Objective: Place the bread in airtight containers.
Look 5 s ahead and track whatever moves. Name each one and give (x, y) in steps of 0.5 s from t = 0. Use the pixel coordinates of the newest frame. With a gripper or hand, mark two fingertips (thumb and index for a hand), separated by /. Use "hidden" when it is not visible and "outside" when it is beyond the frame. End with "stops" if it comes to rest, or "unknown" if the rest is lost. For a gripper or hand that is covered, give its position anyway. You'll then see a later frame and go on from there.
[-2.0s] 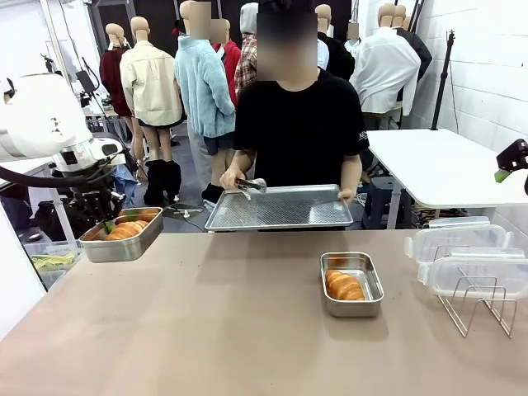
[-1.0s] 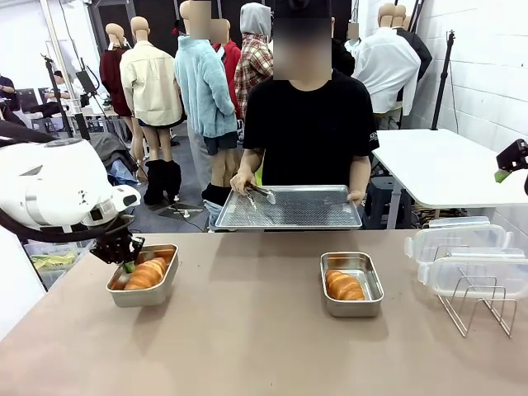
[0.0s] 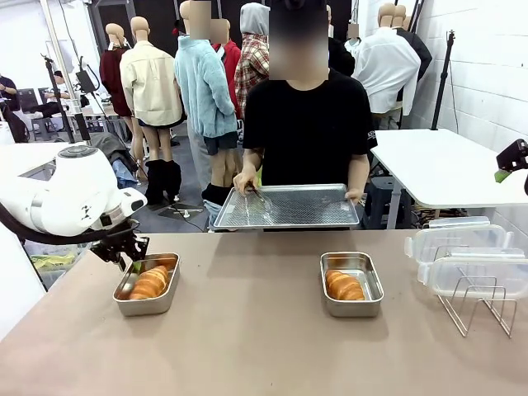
flat metal baking tray: (287, 207) (285, 207) (279, 207) (290, 208) (327, 194) (368, 178) (412, 166) (438, 163) (448, 168) (453, 170) (454, 171)
metal tongs: (253, 197) (252, 197) (246, 199) (253, 205) (293, 191) (343, 176) (408, 168) (445, 165) (459, 168) (458, 173) (458, 174)
hand on the left: (256, 186)/(243, 196) (257, 187)/(243, 196) (229, 189)/(218, 200) (231, 194)/(223, 205) (267, 184)/(260, 195) (318, 177)/(312, 187) (393, 175)/(387, 184) (442, 176)/(435, 185) (457, 174)/(449, 183) (460, 176)/(454, 185) (423, 173)/(417, 183)
hand on the right: (346, 196)/(352, 204) (343, 195)/(350, 203) (336, 196)/(342, 204) (338, 193)/(344, 200) (364, 180)/(363, 185) (386, 163)/(383, 168) (392, 150)/(387, 155) (403, 148)/(400, 153) (414, 151)/(416, 150) (415, 151)/(422, 151) (412, 158)/(419, 156)
robot's left gripper: (138, 268)/(124, 269) (132, 240)/(105, 242) (94, 205)/(65, 207) (78, 202)/(49, 204) stops

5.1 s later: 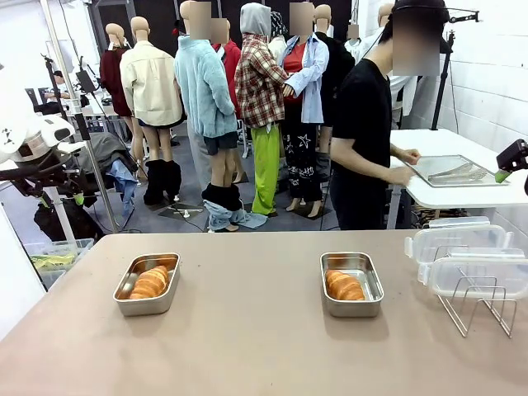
hand on the left: (413, 172)/(408, 182) (326, 217)/(321, 221) (284, 223)/(280, 228) (274, 226)/(269, 233) (263, 231)/(256, 238) (247, 235)/(241, 242) (244, 236)/(238, 243) (250, 236)/(245, 243) (256, 237)/(251, 244) stops
hand on the right: (412, 160)/(418, 158) (398, 171)/(403, 175) (376, 204)/(381, 209) (371, 223)/(376, 229) (359, 232)/(364, 238) (348, 231)/(354, 238) (346, 231)/(352, 238) (352, 232)/(357, 239) (357, 234)/(362, 240) stops
robot's right gripper: outside/(499, 179) outside/(499, 179) outside/(499, 179) outside/(499, 179) outside/(499, 179) outside/(499, 179) outside/(499, 179) outside/(499, 179) (514, 196)/(484, 198) (524, 229)/(515, 250) (521, 226)/(514, 250)

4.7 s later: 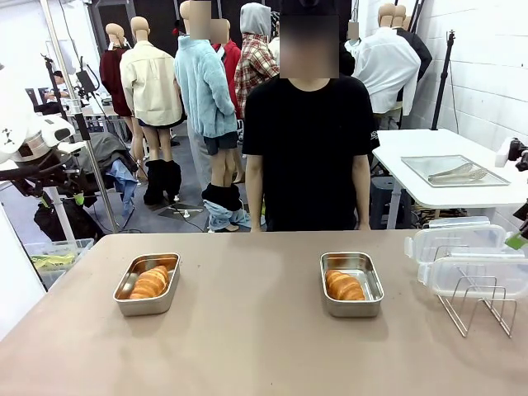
clear plastic snap lid: (480, 276) (480, 276) (480, 276) (480, 276) (480, 276) (480, 276) (480, 275) (480, 274) (481, 274) (482, 273) (479, 236)
robot's right gripper: (520, 219)/(513, 245) (518, 226)/(515, 252) (490, 226)/(504, 253) (496, 232)/(512, 259) (490, 248)/(506, 275) (484, 257)/(499, 282) (485, 264)/(494, 280) (489, 269)/(490, 272) (488, 269)/(490, 271) (489, 269)/(490, 271) (501, 237)/(502, 239)

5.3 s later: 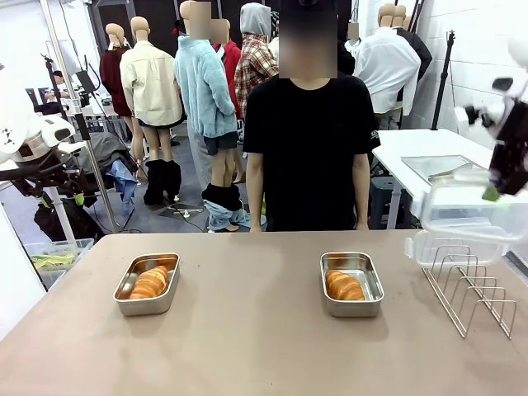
clear plastic snap lid: (476, 209) (407, 158) (386, 157) (383, 174) (384, 177) (383, 177) (383, 177) (352, 180) (283, 182) (259, 176) (257, 177)
hand on the left: (261, 238)/(256, 244) (261, 238)/(256, 244) (275, 231)/(267, 239) (329, 203)/(334, 211) (361, 187)/(366, 202) (367, 184)/(365, 202) (367, 184)/(365, 202) (339, 187)/(339, 202) (277, 190)/(282, 201) (252, 187)/(262, 192) (250, 187)/(261, 191)
hand on the right: (357, 233)/(362, 239) (356, 233)/(361, 239) (356, 233)/(361, 239) (356, 232)/(361, 239) (357, 231)/(362, 238) (359, 231)/(364, 238) (359, 231)/(364, 238) (358, 231)/(363, 238) (356, 231)/(361, 238) (346, 232)/(351, 239) (347, 232)/(352, 238)
robot's right gripper: (486, 198)/(487, 200) (412, 148)/(411, 147) (388, 145)/(385, 144) (389, 169)/(387, 168) (389, 168)/(387, 166) (388, 167)/(386, 166) (388, 167)/(386, 166) (403, 168)/(389, 161) (466, 161)/(441, 160) (507, 168)/(487, 177) (499, 164)/(478, 172)

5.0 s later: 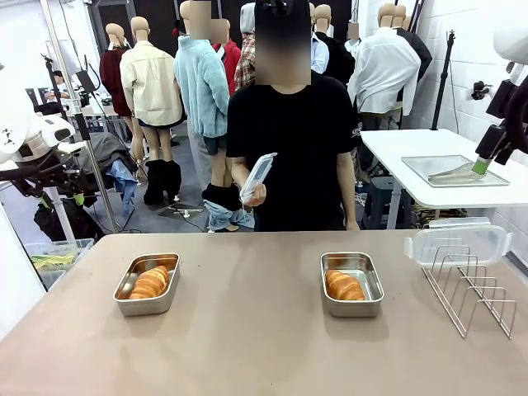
clear plastic snap lid: (257, 177) (267, 178) (281, 187) (297, 194) (327, 232) (346, 266) (352, 276) stops
hand on the left: (250, 187)/(261, 191) (260, 188)/(270, 193) (273, 193)/(283, 198) (285, 199)/(291, 208) (302, 228)/(298, 239) (317, 256)/(306, 267) (324, 266)/(313, 276) (346, 274)/(342, 295) (338, 282)/(341, 295) (344, 284)/(341, 297) (359, 288)/(355, 306)
hand on the right: (347, 232)/(352, 238) (354, 233)/(359, 239) (362, 230)/(370, 237) (346, 197)/(336, 209) (354, 226)/(361, 238) (365, 260)/(384, 271) (370, 270)/(390, 282) (364, 280)/(389, 300) (364, 280)/(387, 302) (351, 267)/(364, 285) (342, 259)/(352, 271)

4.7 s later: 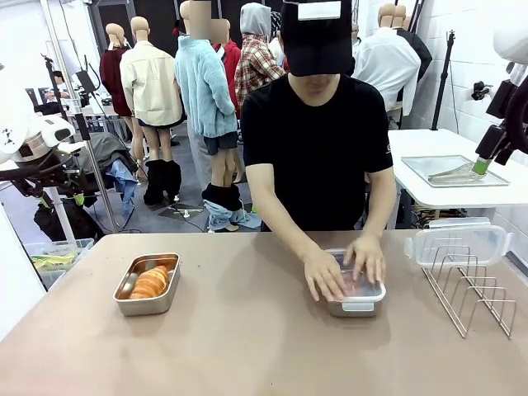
hand on the left: (346, 285)/(342, 299) (368, 290)/(365, 310) (340, 265)/(335, 281) (312, 241)/(306, 252) (277, 238)/(272, 246) (255, 240)/(250, 246) (248, 240)/(243, 247) (252, 240)/(247, 246) (264, 239)/(259, 245) (264, 237)/(259, 244) (253, 237)/(247, 243)
hand on the right: (346, 262)/(355, 279) (339, 257)/(350, 266) (341, 241)/(348, 249) (342, 224)/(345, 232) (357, 231)/(361, 238) (352, 237)/(357, 244) (349, 235)/(355, 242) (351, 236)/(356, 243) (361, 235)/(366, 242) (362, 236)/(367, 243) (349, 237)/(354, 243)
robot's right gripper: (499, 164)/(478, 172) (499, 164)/(478, 172) (499, 164)/(478, 172) (499, 164)/(478, 172) (499, 164)/(478, 172) (499, 164)/(478, 172) (499, 164)/(478, 172) (487, 158)/(475, 170) (448, 178)/(466, 194) (450, 195)/(468, 212) (465, 195)/(479, 214)

